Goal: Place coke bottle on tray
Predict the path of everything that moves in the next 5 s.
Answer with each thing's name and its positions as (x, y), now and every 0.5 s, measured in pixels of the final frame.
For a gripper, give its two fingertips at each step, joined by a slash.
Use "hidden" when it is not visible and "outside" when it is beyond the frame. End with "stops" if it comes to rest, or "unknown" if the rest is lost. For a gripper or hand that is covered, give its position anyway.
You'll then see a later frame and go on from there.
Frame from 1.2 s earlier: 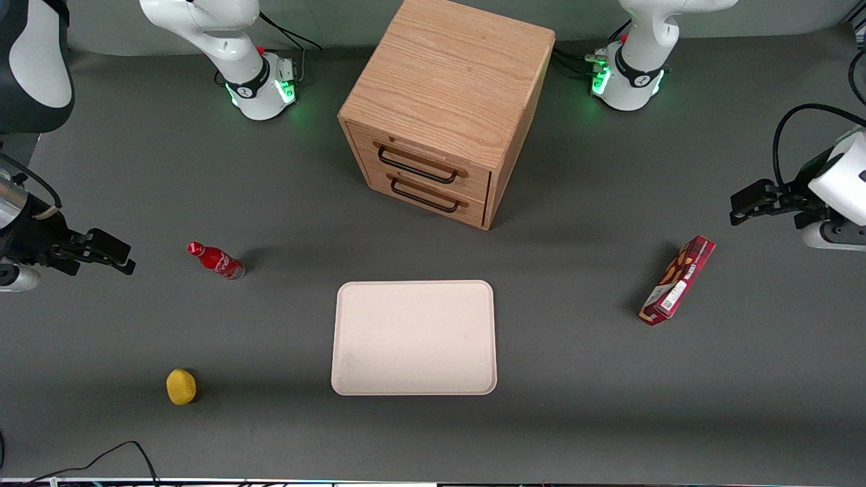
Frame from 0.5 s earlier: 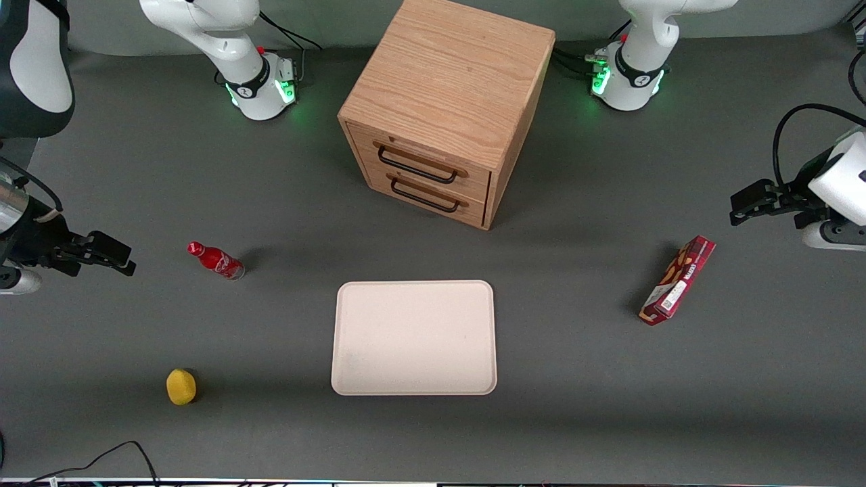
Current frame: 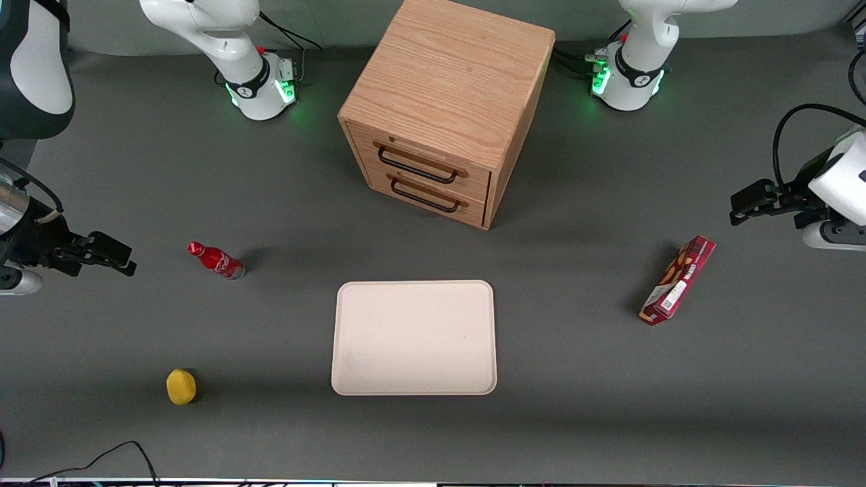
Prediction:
red coke bottle: (218, 261) (218, 261) (218, 261) (218, 261) (218, 261) (218, 261) (218, 261) (219, 261) (220, 261) (231, 273) (271, 308)
gripper: (82, 271)/(132, 271) (82, 271)/(133, 271) (82, 271)/(133, 271) (88, 269)/(138, 269) (134, 280)/(177, 280) (162, 271)/(202, 271) (167, 262)/(203, 261) (179, 257)/(210, 256) (194, 256)/(205, 256) (198, 261)/(210, 261) (248, 311)/(261, 311)

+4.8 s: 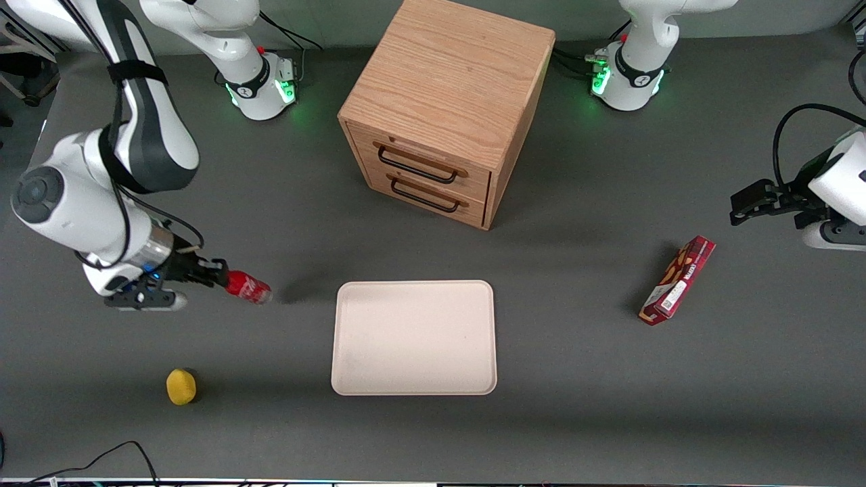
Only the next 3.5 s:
red coke bottle: (242, 284) (301, 332) (334, 365) (338, 367) stops
gripper: (215, 283)/(227, 283) (274, 332)/(287, 333) (310, 362)/(324, 363) (324, 364)/(337, 365) (307, 361)/(346, 366) (216, 334)/(264, 340) (124, 279)/(172, 286) (77, 253)/(125, 259)

